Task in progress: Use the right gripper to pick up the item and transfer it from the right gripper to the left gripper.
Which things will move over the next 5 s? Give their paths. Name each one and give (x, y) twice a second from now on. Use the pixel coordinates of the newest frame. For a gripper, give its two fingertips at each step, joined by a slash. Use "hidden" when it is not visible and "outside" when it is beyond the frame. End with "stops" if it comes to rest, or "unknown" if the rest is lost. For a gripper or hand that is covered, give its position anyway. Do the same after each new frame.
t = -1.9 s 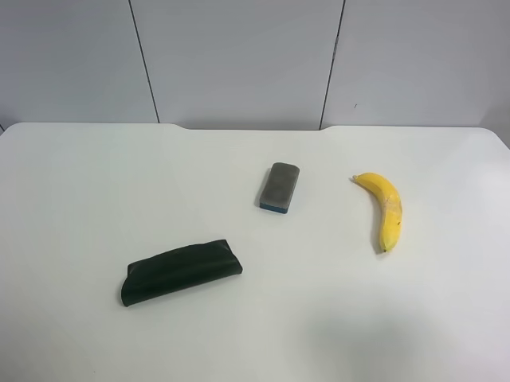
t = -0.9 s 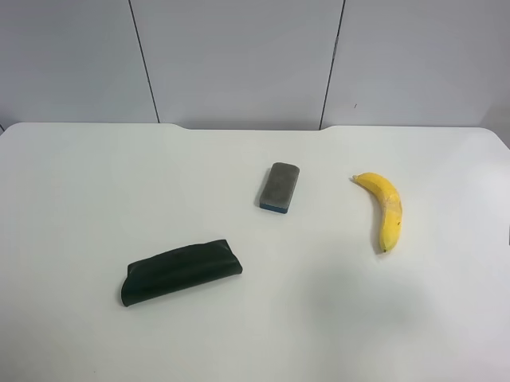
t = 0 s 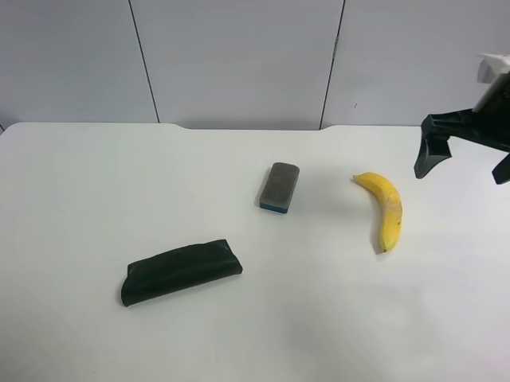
yellow banana: (387, 207) (387, 207) (387, 207) (388, 206) (389, 205) (387, 203) (392, 191) (402, 158) (364, 158) (313, 178) (270, 196)
right gripper: (418, 177)/(498, 184) (395, 207)/(465, 211) (371, 236)/(433, 237) (377, 240)/(425, 240) (383, 243)/(416, 244) (390, 243)/(413, 242) (397, 232)/(419, 232) (408, 205)/(434, 203) (384, 209)/(410, 201) (352, 234)/(378, 218) (325, 255)/(351, 234)

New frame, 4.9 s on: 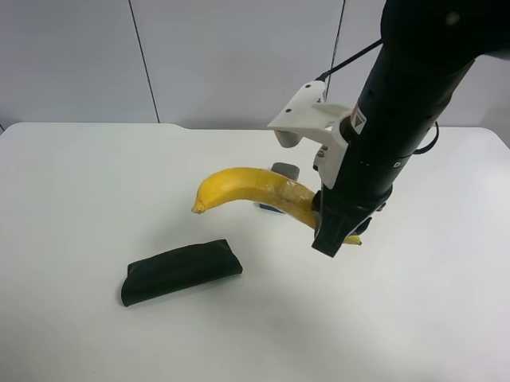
yellow banana: (270, 195) (270, 200) (267, 199) (263, 198) (260, 198) (258, 196) (256, 194) (255, 192) (254, 192) (257, 197) (257, 199)
left gripper: outside outside (66, 276)/(41, 189) (99, 265)/(73, 180) (153, 247)/(124, 163) (178, 244)/(150, 169) (204, 240)/(177, 171) (231, 235)/(205, 163) (237, 208)/(219, 162) (231, 197)/(221, 166) (232, 198)/(221, 167)
right gripper: (324, 254)/(351, 233) (332, 259)/(353, 236) (331, 259)/(351, 235) (326, 258)/(347, 235) (321, 258)/(343, 236) (314, 255)/(338, 235) (309, 253)/(333, 234) (306, 252)/(331, 233) (306, 252)/(331, 233) (304, 256)/(335, 238) (291, 271)/(336, 246)

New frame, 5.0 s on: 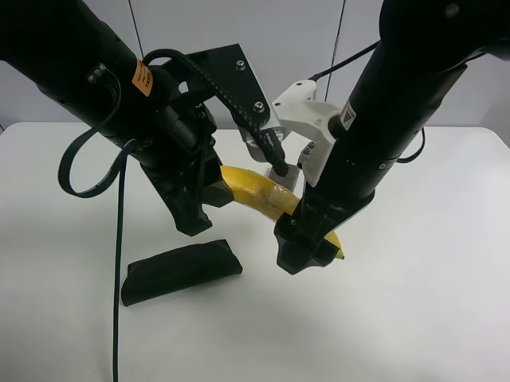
yellow banana: (257, 199) (258, 203) (259, 206) (258, 208) (257, 209) (257, 209) (257, 209) (251, 192) (216, 167) (155, 151) (135, 171)
left gripper: (232, 198)/(222, 167) (230, 200)/(220, 169) (228, 202)/(218, 171) (227, 204)/(217, 173) (226, 206)/(216, 174) (226, 206)/(216, 174) (226, 206)/(216, 174) (220, 191)/(210, 163) (187, 171)/(180, 148) (132, 160)/(129, 143) (114, 182)/(114, 166)
right gripper: (287, 271)/(331, 249) (339, 262)/(383, 214) (391, 253)/(435, 179) outside outside outside outside outside outside outside outside

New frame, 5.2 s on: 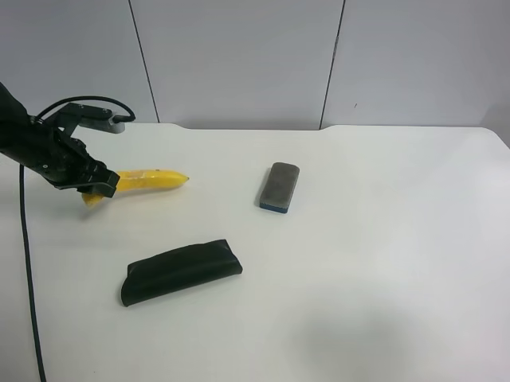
yellow banana: (134, 182) (138, 194) (134, 202) stops
left gripper: (113, 193)/(114, 177) (118, 208)/(119, 190) (132, 216)/(120, 195) (120, 184)/(103, 165) (95, 131)/(75, 114) (57, 123)/(34, 103) outside outside outside outside outside

